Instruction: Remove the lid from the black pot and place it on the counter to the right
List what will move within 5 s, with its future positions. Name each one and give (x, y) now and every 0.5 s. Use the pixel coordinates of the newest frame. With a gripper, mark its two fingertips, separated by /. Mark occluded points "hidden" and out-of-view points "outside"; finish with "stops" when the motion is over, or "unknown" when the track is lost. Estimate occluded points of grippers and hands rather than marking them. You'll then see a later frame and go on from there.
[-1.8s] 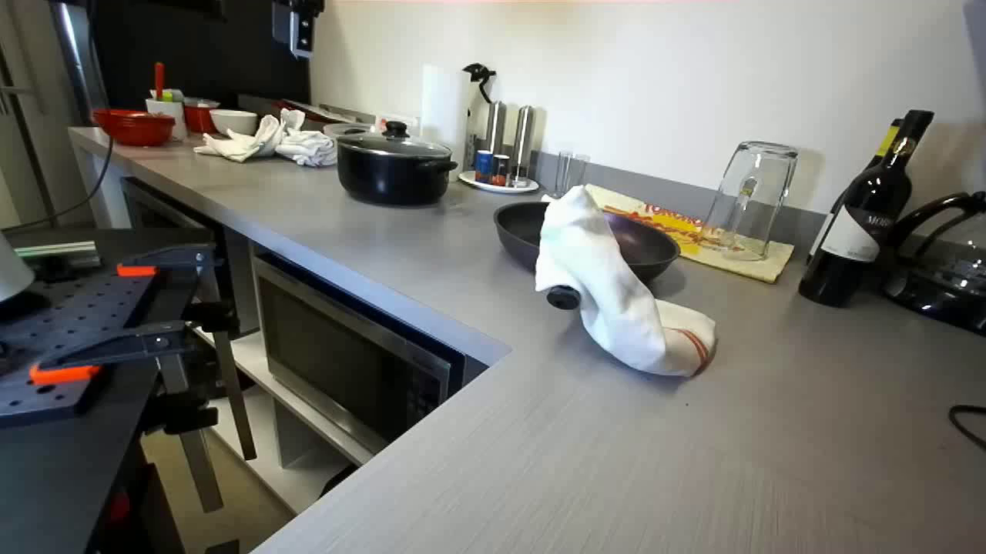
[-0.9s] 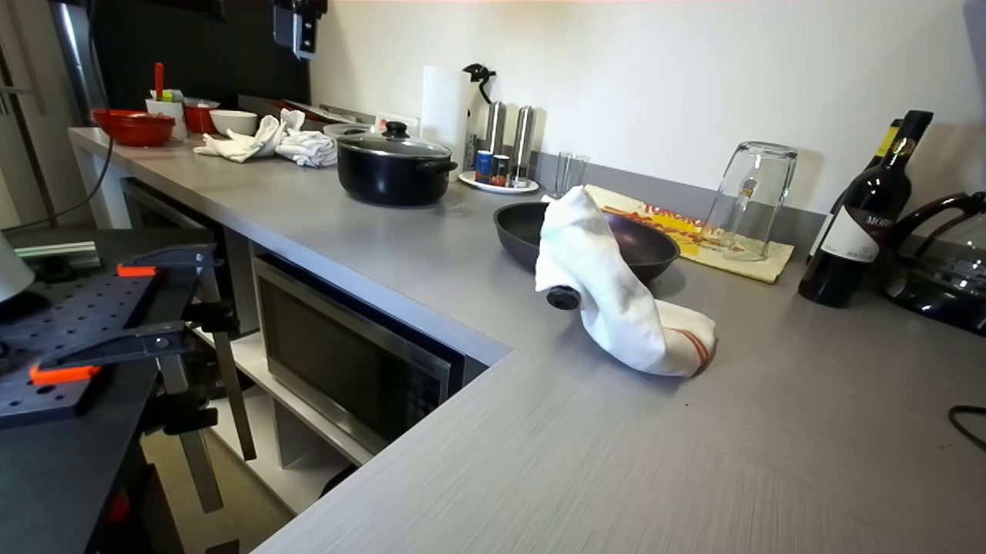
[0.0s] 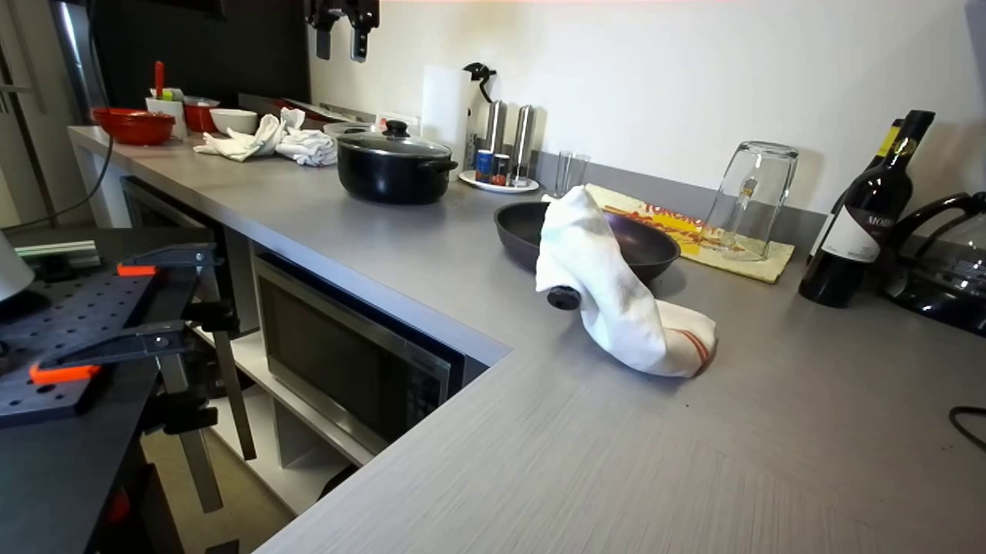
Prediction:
gripper: (359, 63)/(326, 62) (401, 88)/(368, 85) (394, 101)/(360, 96) (389, 117)/(355, 112) (391, 124)/(358, 118) (394, 125)/(363, 120) (391, 124)/(377, 122) (389, 127)/(375, 125) (397, 129)/(366, 125) (399, 128)/(368, 124) (396, 129)/(379, 127)

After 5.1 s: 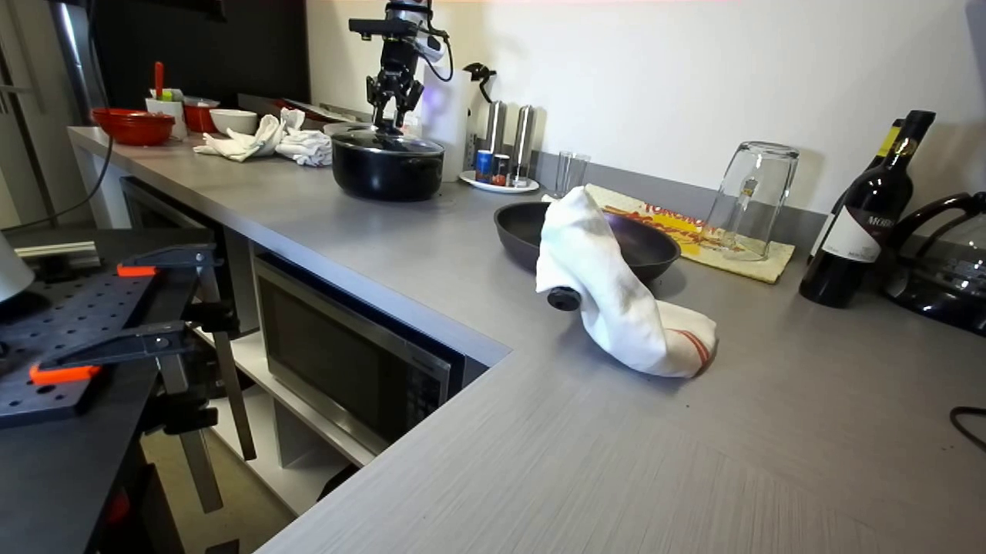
glass lid with black knob: (387, 138) (383, 130) (382, 105) (397, 99) (406, 97) (400, 106) (369, 145) (364, 178) (372, 202) (380, 225) (379, 229)
gripper: (396, 129)/(379, 127) (393, 122)/(376, 120) (393, 88)/(375, 88) (408, 78)/(390, 79) (416, 77)/(398, 79) (407, 83)/(390, 83) (368, 123)/(355, 120) (364, 159)/(353, 154) (370, 193)/(359, 186) (383, 210)/(371, 203) (384, 220)/(371, 212)

